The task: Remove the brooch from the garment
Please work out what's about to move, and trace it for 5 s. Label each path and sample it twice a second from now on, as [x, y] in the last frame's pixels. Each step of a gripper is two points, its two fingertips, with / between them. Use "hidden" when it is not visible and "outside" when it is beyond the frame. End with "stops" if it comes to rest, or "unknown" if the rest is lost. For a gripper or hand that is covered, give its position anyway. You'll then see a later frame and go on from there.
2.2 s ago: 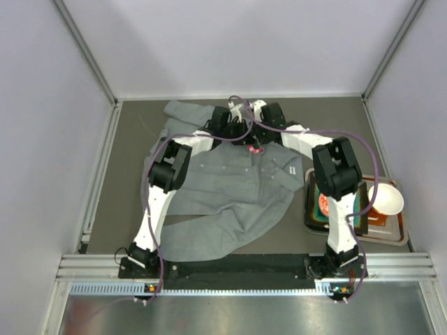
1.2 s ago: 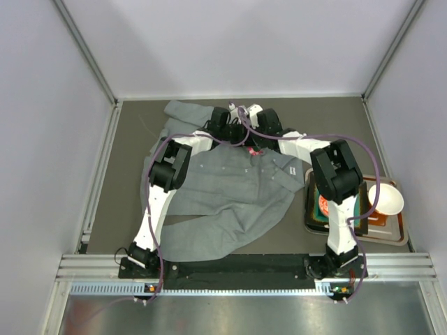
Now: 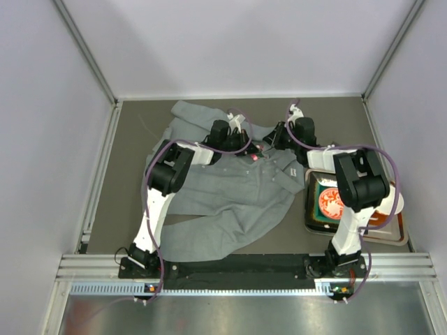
robot's right gripper: [264, 139]/[265, 139] [261, 143]/[261, 143] [258, 145]/[259, 146] [258, 144]/[258, 144] [258, 145]/[259, 145] [258, 146]/[258, 146] [257, 145]/[257, 145] [256, 143]/[256, 143] [255, 143]/[255, 143] [255, 144]/[255, 144] [257, 147]/[258, 147]

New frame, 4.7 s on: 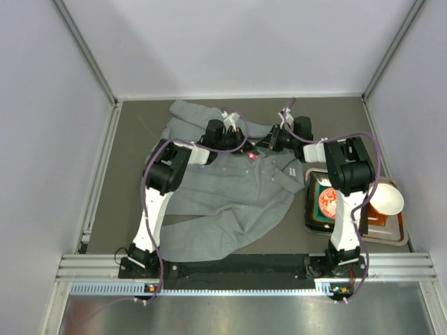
robot's right gripper: [255, 145]/[255, 145] [258, 148]/[259, 148] [258, 145]/[258, 145] [258, 146]/[258, 147] [259, 147]/[259, 147] [258, 146]/[258, 146] [255, 142]/[255, 142] [255, 143]/[255, 143] [253, 142]/[253, 142] [251, 152]/[252, 151] [264, 145]/[266, 145]

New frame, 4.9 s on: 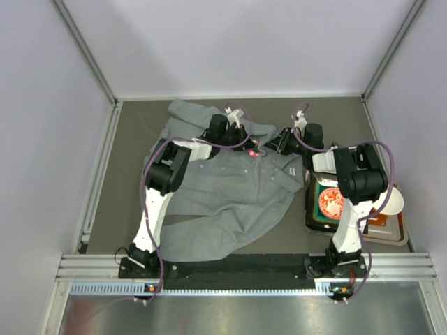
robot's right gripper: [264, 145]/[266, 145] [261, 144]/[261, 144] [257, 144]/[258, 144] [256, 143]/[256, 143] [256, 143]/[256, 143] [257, 145]/[257, 145] [255, 143]/[255, 143] [255, 145]/[255, 145] [256, 145]/[257, 146] [257, 142]/[258, 143] [259, 141]/[260, 142]

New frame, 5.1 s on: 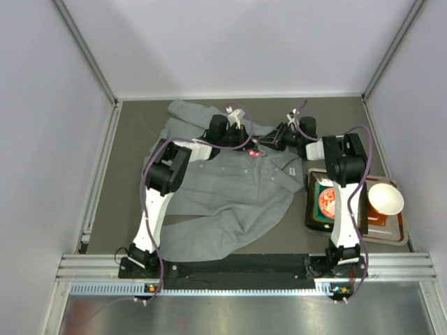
robot's right gripper: [259, 140]/[260, 142] [264, 144]/[265, 145] [261, 145]/[262, 145] [259, 144]/[259, 144] [257, 144]/[257, 144] [258, 146]/[258, 146] [258, 147]/[258, 147] [259, 146]/[260, 147] [257, 149]/[257, 149] [258, 145]/[260, 145] [254, 148]/[258, 147]

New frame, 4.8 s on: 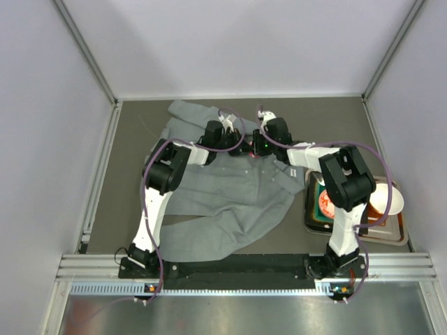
robot's right gripper: [252, 149]/[256, 148] [257, 147]/[261, 146] [254, 143]/[257, 142] [254, 143]/[257, 142] [254, 143]/[256, 143] [254, 143]/[254, 143] [255, 145]/[259, 145] [260, 141]/[262, 142] [258, 147]/[258, 147] stops

